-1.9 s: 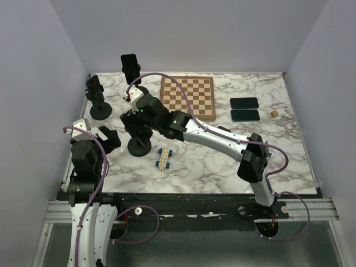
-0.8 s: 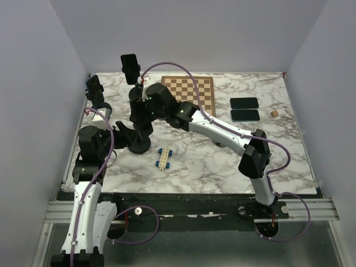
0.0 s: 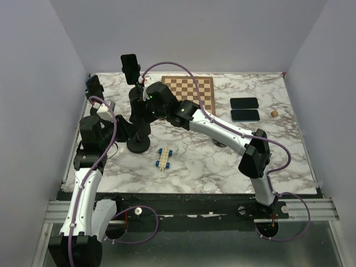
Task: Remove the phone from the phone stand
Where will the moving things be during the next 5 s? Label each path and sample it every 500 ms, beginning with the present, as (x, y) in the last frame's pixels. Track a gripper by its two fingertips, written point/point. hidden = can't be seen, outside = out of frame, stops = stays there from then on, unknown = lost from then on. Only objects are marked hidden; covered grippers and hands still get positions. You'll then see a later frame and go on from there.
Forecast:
black phone with purple edge: (142, 124) (142, 124) (142, 124) (143, 126) (144, 127) (156, 139) (175, 157) (191, 170) (191, 172) (189, 172) (188, 172)
black round-base phone stand: (139, 135) (139, 135) (139, 136) (140, 136) (140, 136) (137, 135) (134, 134) stops
robot's left gripper: (135, 126)/(140, 126) (136, 126)/(139, 126) (135, 128)/(138, 128) (136, 129)/(139, 129) (137, 130)/(140, 130) (136, 129)/(139, 130) (130, 129)/(134, 129) stops
robot's right gripper: (130, 121)/(144, 114) (130, 120)/(144, 114) (132, 121)/(144, 113) (134, 124)/(141, 114) (135, 126)/(139, 115) (141, 137)/(144, 129) (168, 152)/(179, 148) (184, 164)/(198, 166) (183, 162)/(197, 165) (179, 161)/(192, 164) (178, 161)/(194, 164)

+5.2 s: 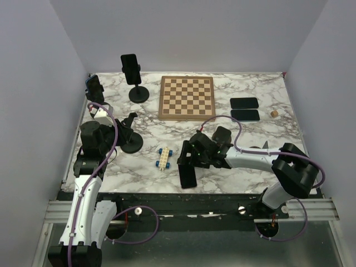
black phone with blue edge: (95, 90) (95, 90) (95, 90) (95, 90) (95, 90) (95, 90) (97, 91) (101, 93) (127, 100) (147, 109) (160, 113)
black phone stand with knob: (99, 102) (99, 102) (99, 102) (99, 102) (99, 102) (99, 102) (101, 103) (105, 105) (132, 113) (147, 120) (157, 126)
robot's left gripper: (128, 129)/(132, 129) (122, 131)/(135, 129) (107, 126)/(126, 123) (76, 97)/(95, 87) (76, 89)/(93, 84) (82, 86)/(95, 85) (92, 83)/(94, 83) (96, 87)/(97, 87) (123, 94)/(123, 94) (146, 101)/(146, 101) (158, 107)/(159, 107)
robot's right gripper: (178, 162)/(194, 164) (183, 162)/(199, 163) (186, 161)/(202, 161) (190, 161)/(205, 160) (201, 157)/(215, 155) (207, 156)/(222, 154) (201, 157)/(217, 156) (197, 158)/(212, 156) (192, 159)/(207, 157) (190, 161)/(205, 159) (180, 149)/(197, 148)

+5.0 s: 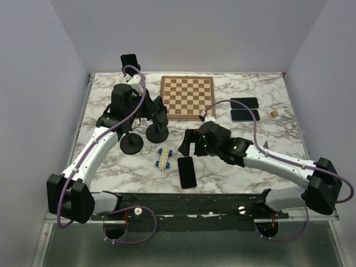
robot's left gripper: (158, 107)/(159, 107) (156, 106)/(166, 107) (141, 101)/(154, 102) (133, 99)/(147, 99) (133, 99)/(147, 99) (133, 100)/(148, 100) (135, 115)/(146, 116) (151, 130)/(158, 131) (152, 123)/(159, 124) (154, 119)/(161, 120) (157, 118)/(162, 118)
robot's right gripper: (179, 149)/(196, 148) (166, 138)/(182, 133) (154, 115)/(169, 107) (152, 114)/(165, 104) (151, 114)/(162, 106) stops

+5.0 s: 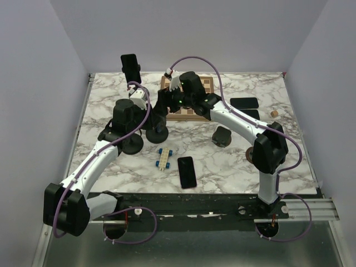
black phone with blue edge: (160, 115) (160, 116) (159, 117) (159, 117) (159, 117) (158, 118) (156, 119) (157, 121) (162, 119) (171, 121) (191, 149)
robot's left gripper: (157, 118)/(162, 118) (156, 119)/(160, 120) (156, 120)/(160, 121) (155, 121)/(160, 122) (156, 122)/(160, 123) (153, 123)/(157, 123) (150, 125)/(154, 125) (148, 126)/(152, 126) (151, 126)/(155, 126) (152, 125)/(155, 125) (151, 129)/(159, 129)
robot's right gripper: (152, 112)/(162, 107) (153, 113)/(163, 106) (154, 114)/(163, 106) (154, 115)/(162, 106) (154, 117)/(159, 106) (152, 114)/(160, 106) (150, 115)/(159, 105) (152, 118)/(158, 107) (158, 120)/(163, 111) (167, 118)/(173, 111) (195, 154)/(206, 150)

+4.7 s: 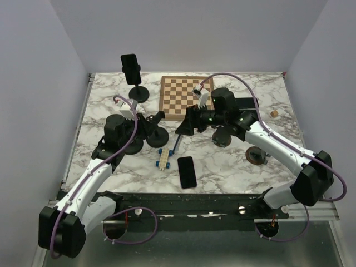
black phone with blue edge: (180, 136) (198, 157) (211, 170) (208, 171) (207, 172) (206, 173) (206, 173) stops
robot's left gripper: (153, 124)/(156, 125) (146, 125)/(159, 125) (132, 97)/(149, 101) (129, 110)/(147, 113) (127, 108)/(145, 112) (126, 108)/(145, 112) (127, 108)/(145, 112) (127, 108)/(146, 112) (128, 109)/(146, 112) (122, 109)/(142, 111) (110, 99)/(126, 94)
robot's right gripper: (177, 131)/(186, 127) (202, 160)/(213, 157) (205, 163)/(219, 163) (200, 163)/(214, 163) (199, 164)/(213, 163) (195, 165)/(210, 164) (195, 166)/(210, 164) (192, 165)/(210, 163) (191, 163)/(209, 161) (194, 149)/(211, 147) (201, 153)/(216, 152)

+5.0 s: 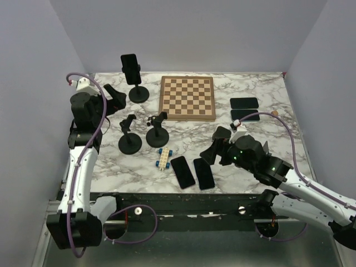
plain black phone: (131, 69) (131, 69) (131, 69) (133, 71) (135, 76) (145, 91) (147, 96) (144, 94) (143, 95) (141, 99) (139, 101)
tall black phone stand: (137, 86) (137, 86) (137, 86) (137, 88) (138, 94) (148, 111) (150, 117) (145, 115) (143, 114) stops
robot's left gripper: (110, 100)/(126, 94) (109, 77)/(117, 71) (113, 56)/(117, 52) (127, 58)/(131, 56) (129, 66)/(130, 66) (140, 84)/(140, 84) (145, 87)/(146, 87) (138, 84)/(138, 84) (143, 85)/(143, 85) (140, 88)/(146, 89) (123, 74)/(136, 75)
robot's right gripper: (201, 153)/(216, 152) (203, 153)/(218, 151) (199, 148)/(215, 146) (198, 148)/(214, 145) (198, 150)/(214, 147) (194, 155)/(209, 153) (198, 157)/(211, 156) (195, 158)/(209, 158) (195, 159)/(209, 159) (193, 157)/(207, 156) (170, 130)/(187, 127)

